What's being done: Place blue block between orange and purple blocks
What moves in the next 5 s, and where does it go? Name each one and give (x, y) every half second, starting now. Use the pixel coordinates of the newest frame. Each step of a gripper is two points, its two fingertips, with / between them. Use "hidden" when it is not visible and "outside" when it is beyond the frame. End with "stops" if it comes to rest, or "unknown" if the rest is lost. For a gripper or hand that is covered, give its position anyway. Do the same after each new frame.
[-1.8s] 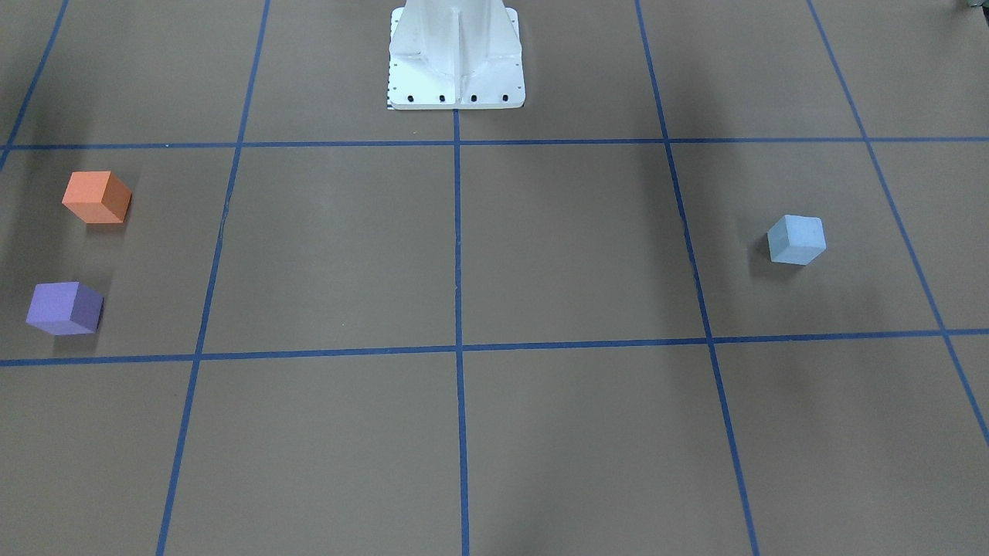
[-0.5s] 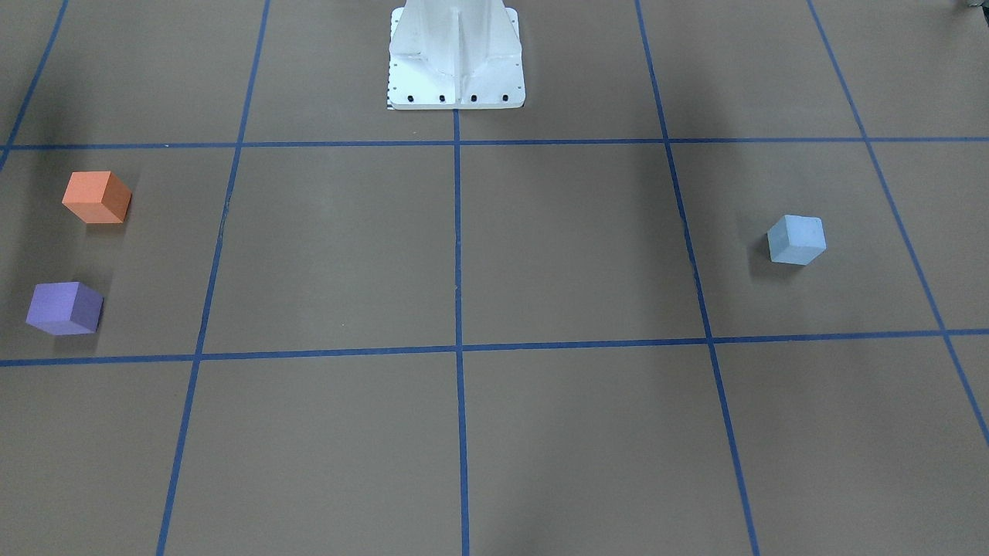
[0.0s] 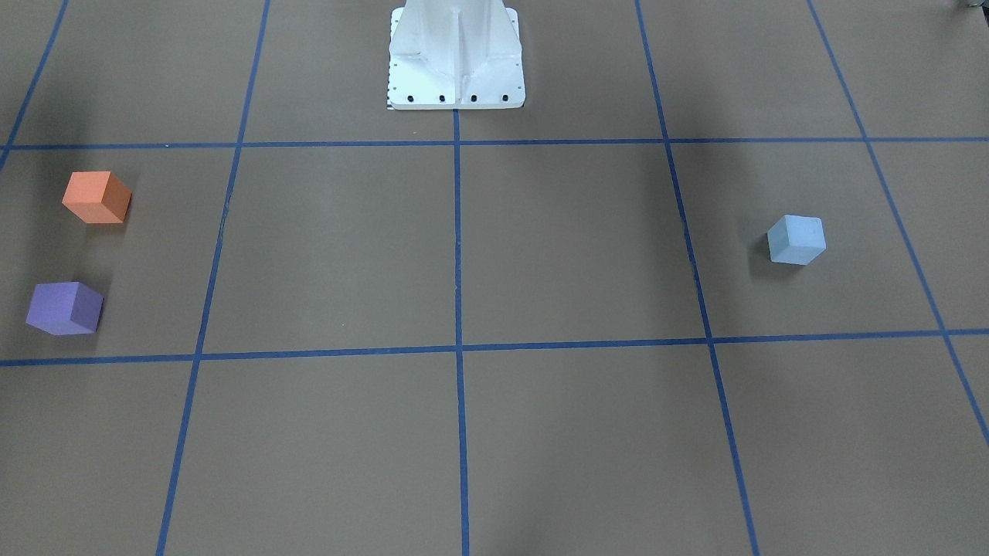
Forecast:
light blue block: (796, 239) (796, 239) (796, 239) (796, 239) (796, 239) (791, 240) (762, 244) (660, 256) (558, 268) (475, 272) (473, 273)
robot's left gripper: outside outside/(962, 192) (900, 230)/(846, 214) (842, 235)/(790, 228) (833, 240)/(781, 235) (815, 240)/(767, 234) (791, 245)/(759, 240) (722, 266)/(688, 259) (570, 263)/(535, 258) (492, 268)/(458, 267) (490, 269)/(447, 269)

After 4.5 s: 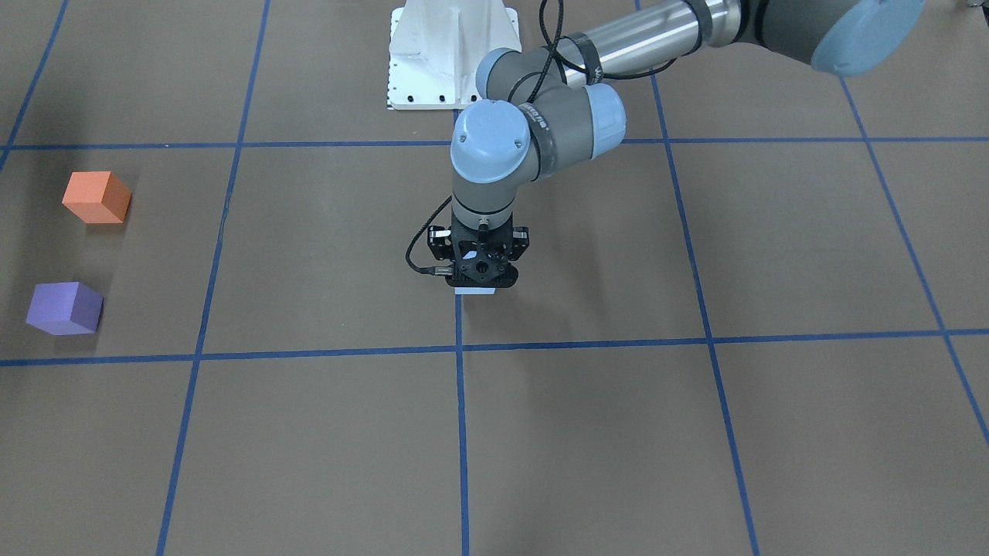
light blue block: (474, 272) (473, 273) (471, 274) (470, 275) (470, 275) (470, 275) (470, 275) (470, 275) (470, 275) (448, 275) (387, 276)
robot's left gripper: (492, 268)/(458, 267) (490, 269)/(447, 269) (512, 262)/(454, 259) (628, 260)/(561, 247) (747, 276)/(679, 262) (905, 265)/(837, 252) outside outside stops
robot's right gripper: outside outside outside (6, 233)/outside (226, 232)/(157, 248) (393, 231)/(328, 240) (475, 263)/(415, 267) (497, 270)/(441, 275) (496, 265)/(443, 269) (491, 268)/(448, 271) (455, 279)/(421, 282)

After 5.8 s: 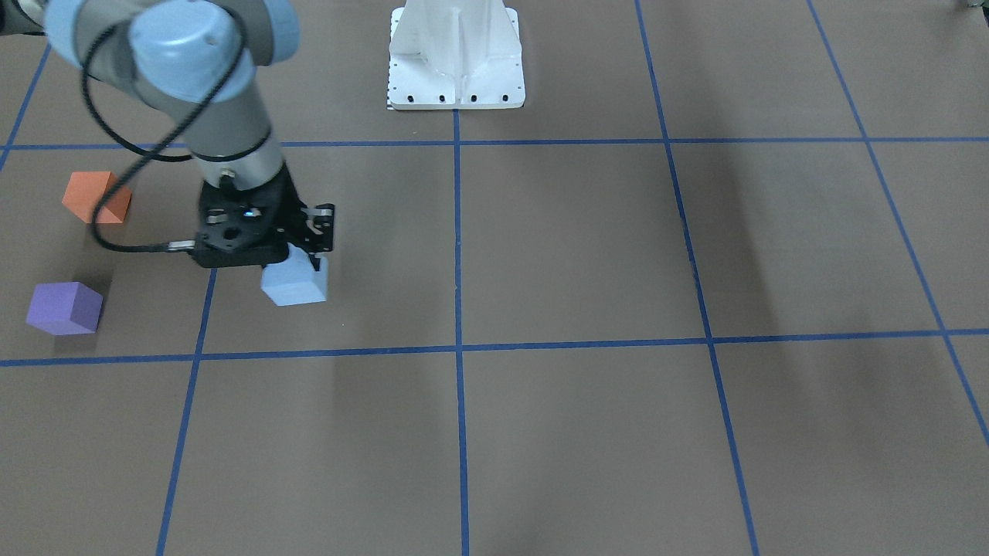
light blue block: (294, 276) (120, 261) (48, 252) (57, 247) (72, 249) (79, 250) stops
robot's right gripper: (240, 256)/(196, 260) (102, 253)/(56, 257) (63, 238)/(22, 241) (88, 241)/(50, 243) (100, 244)/(63, 245) (113, 244)/(52, 245) (92, 234)/(30, 239) outside outside stops

